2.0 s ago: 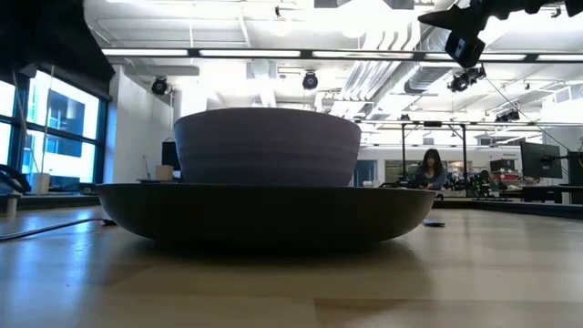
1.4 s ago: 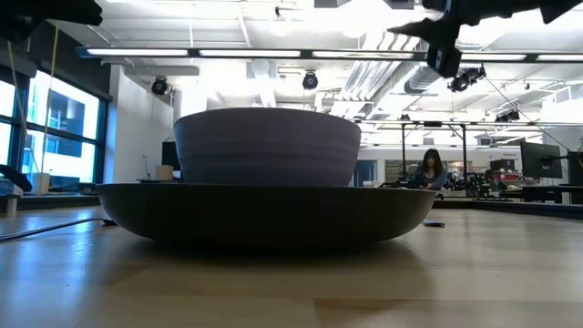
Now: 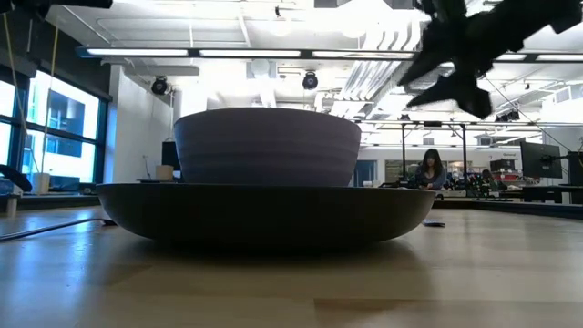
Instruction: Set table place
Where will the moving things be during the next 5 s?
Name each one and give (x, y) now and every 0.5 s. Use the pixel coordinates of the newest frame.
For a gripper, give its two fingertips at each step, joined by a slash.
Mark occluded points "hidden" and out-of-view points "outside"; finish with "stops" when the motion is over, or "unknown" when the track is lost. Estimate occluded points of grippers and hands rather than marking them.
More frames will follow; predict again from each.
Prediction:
iridescent metal spoon: (410, 220) (410, 220) (410, 220) (410, 220) (410, 220) (410, 220) (414, 219) (423, 219) (429, 219) (437, 219) (442, 218)
robot's left gripper: (112, 3)/outside (112, 19)/(112, 15) (113, 18)/(113, 15) (111, 22)/(111, 19) stops
robot's right gripper: (397, 89)/(405, 106) (427, 121)/(436, 129) (420, 158)/(430, 165) (403, 182)/(421, 191) (400, 193)/(421, 199) (404, 211)/(426, 215) (412, 214)/(431, 217) (417, 215)/(426, 217) (426, 217)/(433, 217) (432, 217)/(433, 217) (435, 218)/(435, 218)

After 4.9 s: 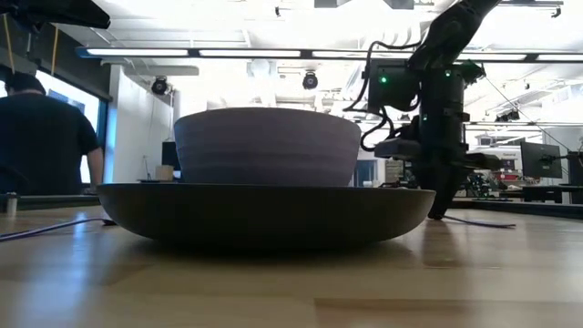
iridescent metal spoon: (441, 219) (445, 214) (435, 194) (437, 188) (426, 146) (406, 78) (383, 62) (382, 57) (393, 56) (400, 57) (395, 71)
robot's left gripper: (110, 26)/(109, 23) (110, 26)/(109, 23) (110, 26)/(109, 23) (110, 26)/(109, 23) (110, 26)/(109, 23) (110, 26)/(110, 22) (113, 17)/(113, 13) (114, 17)/(114, 12) (115, 14)/(116, 9) stops
robot's right gripper: (435, 218)/(435, 218) (434, 212)/(434, 212) (425, 196)/(425, 196) (435, 196)/(435, 196) (427, 144)/(427, 144) (395, 80)/(395, 80) (370, 63)/(370, 63) (374, 62)/(374, 62) (387, 64)/(387, 64) (394, 61)/(394, 61) (390, 70)/(390, 70)

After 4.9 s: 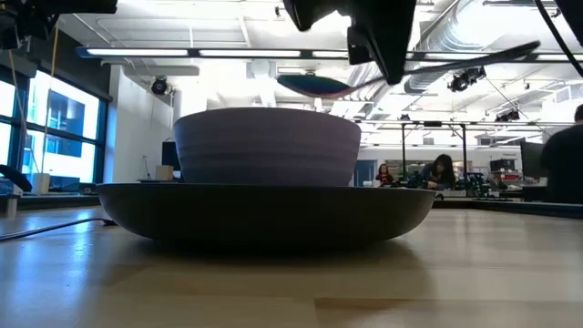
iridescent metal spoon: (397, 74) (388, 58) (385, 63) (355, 81) (344, 91) (344, 102) (352, 104) (358, 97) (353, 115) (342, 127) (340, 128)
robot's right gripper: (397, 81)/(397, 81) (382, 58)/(382, 58) (388, 72)/(388, 72) (339, 86)/(339, 86) (336, 94)/(336, 94) (340, 106)/(340, 106) (352, 110)/(352, 110) (356, 103)/(356, 103) (356, 101)/(356, 102) (354, 100)/(355, 106) (353, 101)/(354, 107)

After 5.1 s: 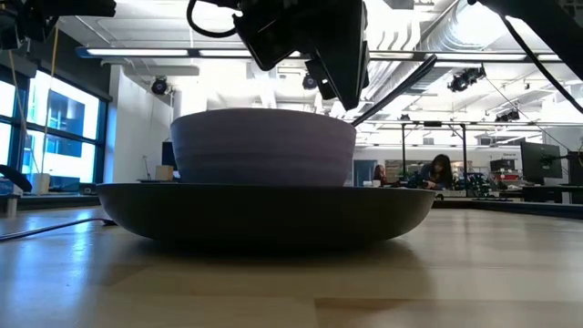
robot's left gripper: (115, 13)/(116, 8) (115, 13)/(116, 8) (115, 15)/(115, 10) (112, 19)/(113, 14) (111, 20)/(112, 15) (113, 16)/(114, 11) (116, 10)/(116, 5) outside outside outside outside
robot's right gripper: (353, 101)/(354, 107) (335, 73)/(338, 80) (305, 44)/(307, 50) (266, 29)/(268, 33) (247, 8)/(248, 12) outside outside outside outside outside outside

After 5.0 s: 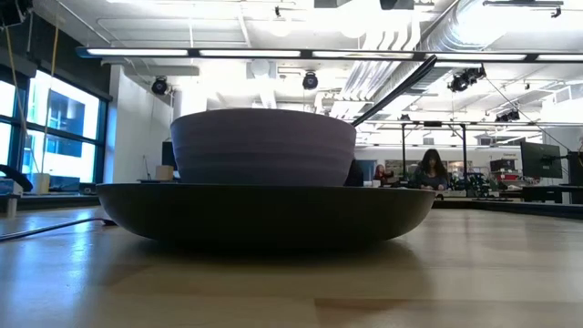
robot's left gripper: outside outside outside outside outside (230, 4)/(230, 0) (216, 35)/(216, 32) (208, 60)/(208, 57) (202, 80)/(202, 77) (188, 96)/(188, 93) (187, 107)/(187, 104)
robot's right gripper: outside outside outside outside outside outside (407, 15)/(405, 19) (407, 53)/(406, 56) (414, 68)/(412, 72) (415, 85)/(414, 88) (419, 100)/(418, 103)

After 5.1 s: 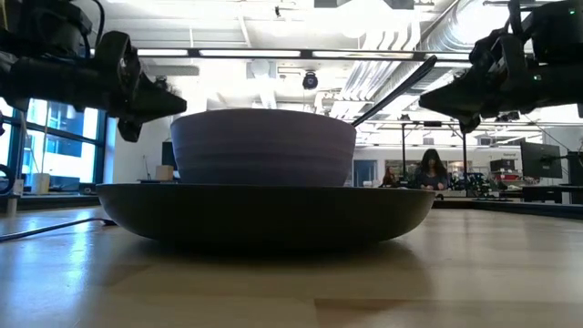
robot's left gripper: (187, 107)/(187, 104) (176, 65)/(176, 62) (158, 57)/(157, 54) (156, 59)/(155, 56) (156, 60)/(156, 57) (156, 61)/(156, 57) (156, 61)/(156, 57) (156, 61)/(156, 58) (157, 65)/(156, 61) (155, 75)/(154, 71) (155, 74)/(153, 71)
robot's right gripper: (418, 99)/(417, 102) (418, 99)/(418, 102) (418, 97)/(417, 100) (418, 86)/(417, 89) (419, 71)/(418, 73) (437, 43)/(436, 46) (453, 27)/(453, 30) (455, 27)/(454, 29) (449, 55)/(448, 57) (452, 81)/(450, 83) (451, 85)/(449, 88)

